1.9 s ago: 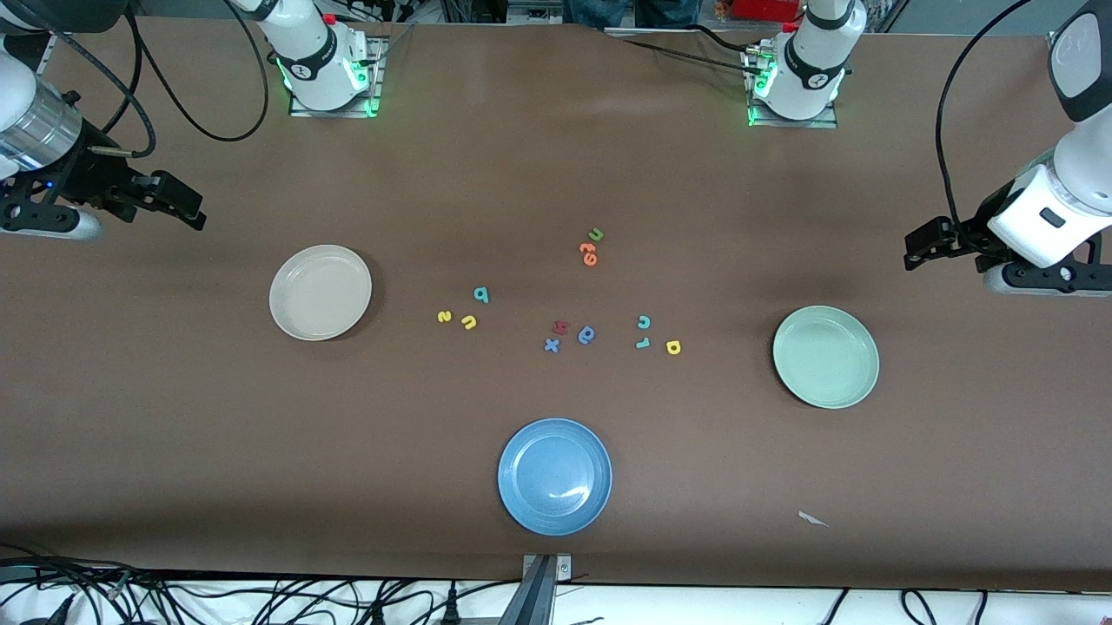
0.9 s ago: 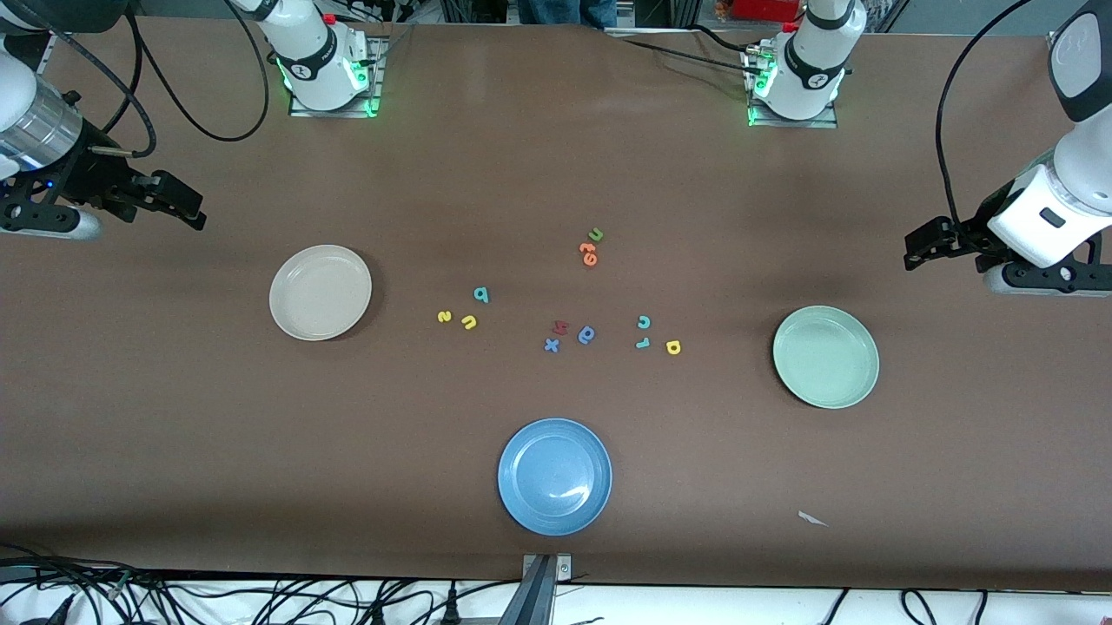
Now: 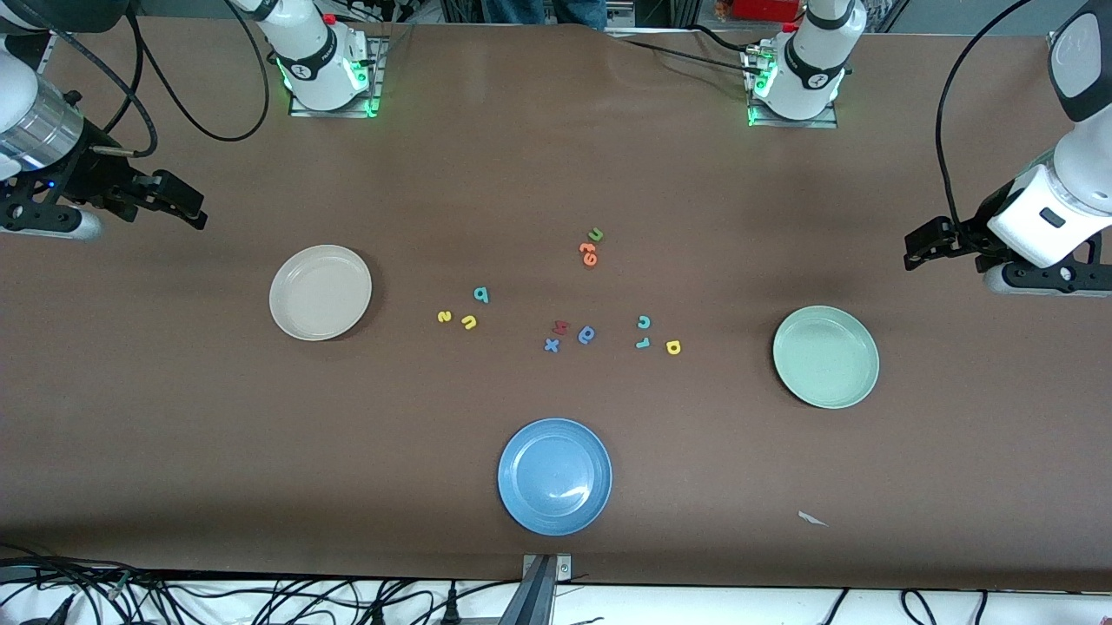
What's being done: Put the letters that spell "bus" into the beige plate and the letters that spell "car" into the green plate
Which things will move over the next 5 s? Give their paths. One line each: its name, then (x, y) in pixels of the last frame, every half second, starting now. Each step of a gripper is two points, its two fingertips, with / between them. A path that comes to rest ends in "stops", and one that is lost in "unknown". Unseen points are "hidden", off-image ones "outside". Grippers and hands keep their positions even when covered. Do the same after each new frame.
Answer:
robot's left gripper: (908, 263)/(974, 266) (910, 263)/(976, 265) (911, 260)/(978, 262) (913, 253)/(981, 256) (913, 253)/(980, 255) (913, 253)/(980, 255) (880, 258)/(945, 263) (743, 320)/(796, 322) (664, 344)/(710, 338) (662, 347)/(704, 341) (659, 342)/(690, 338)
robot's right gripper: (138, 217)/(201, 224) (138, 217)/(201, 224) (139, 216)/(202, 223) (139, 216)/(202, 223) (139, 216)/(202, 222) (139, 216)/(202, 222) (142, 216)/(205, 223) (176, 240)/(235, 246) (287, 293)/(340, 305) (404, 308)/(432, 326) (447, 307)/(467, 327)

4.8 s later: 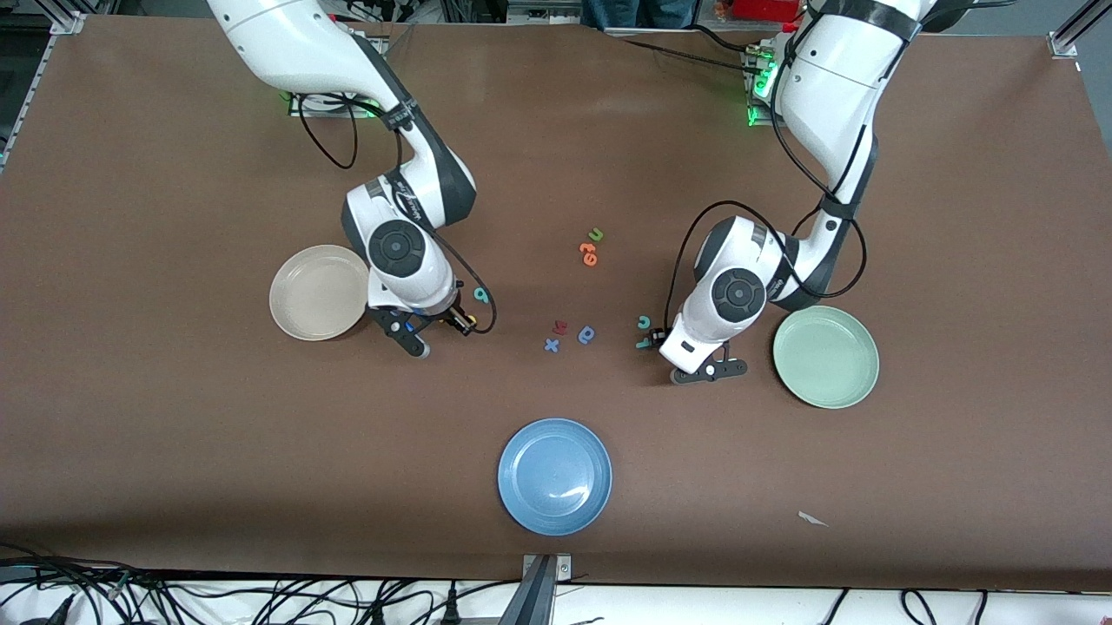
yellow letter u: (469, 321) hidden hidden hidden hidden hidden hidden (292, 299) stops
robot's left gripper: (659, 344)/(694, 339) (666, 343)/(684, 340) (669, 343)/(681, 341) (716, 352)/(730, 352) (807, 357)/(823, 361) (766, 352)/(805, 360) (667, 348)/(712, 344) (633, 345)/(674, 335) (627, 347)/(659, 338) (630, 348)/(649, 342) (632, 348)/(646, 345)
robot's right gripper: (441, 308)/(461, 327) (459, 312)/(477, 332) (468, 319)/(477, 329) (445, 323)/(453, 332) (347, 306)/(359, 312) (295, 283)/(320, 293) (337, 292)/(378, 310) (419, 306)/(445, 326) (432, 310)/(449, 323) (437, 313)/(447, 320) (424, 314)/(434, 321)

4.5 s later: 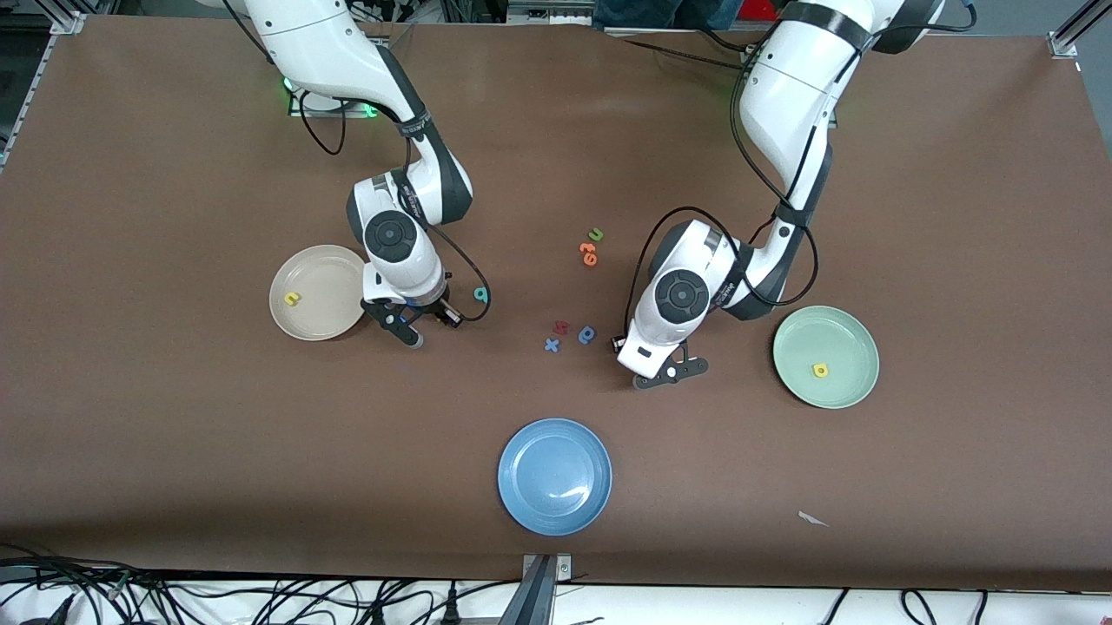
teal letter b: (481, 293) (481, 293) (481, 293) (481, 293) (481, 293) (481, 293) hidden hidden hidden hidden (365, 306)
robot's left gripper: (631, 347)/(649, 343) (633, 349)/(646, 345) (681, 359)/(695, 358) (788, 367)/(803, 371) (794, 363)/(833, 377) (675, 352)/(721, 353) (630, 328)/(671, 324) (631, 324)/(661, 319) (634, 323)/(651, 320) (636, 324)/(649, 322) (699, 340)/(712, 340)
robot's right gripper: (437, 313)/(446, 320) (416, 313)/(426, 320) (317, 286)/(329, 291) (309, 262)/(329, 270) (321, 278)/(362, 293) (419, 275)/(463, 278) (460, 288)/(495, 285) (467, 293)/(491, 291) (478, 293)/(490, 292) (425, 303)/(439, 303) (326, 285)/(339, 284)

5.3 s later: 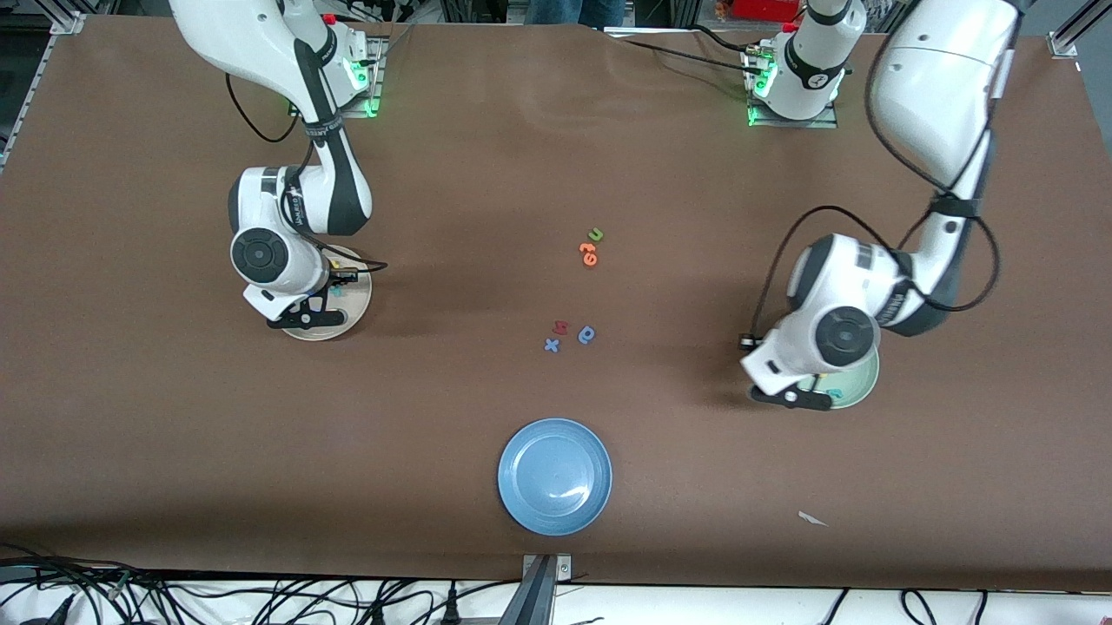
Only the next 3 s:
robot's left gripper: (765, 349)/(778, 351) (831, 359)/(861, 367) (853, 360)/(907, 369) (893, 321)/(955, 329) (945, 242)/(1017, 249) (941, 233)/(1012, 241) (943, 233)/(1015, 241)
robot's right gripper: (322, 282)/(339, 281) (295, 274)/(346, 270) (245, 293)/(304, 291) (132, 266)/(195, 264) (127, 208)/(194, 205) (122, 210)/(188, 209) (122, 218)/(188, 218)

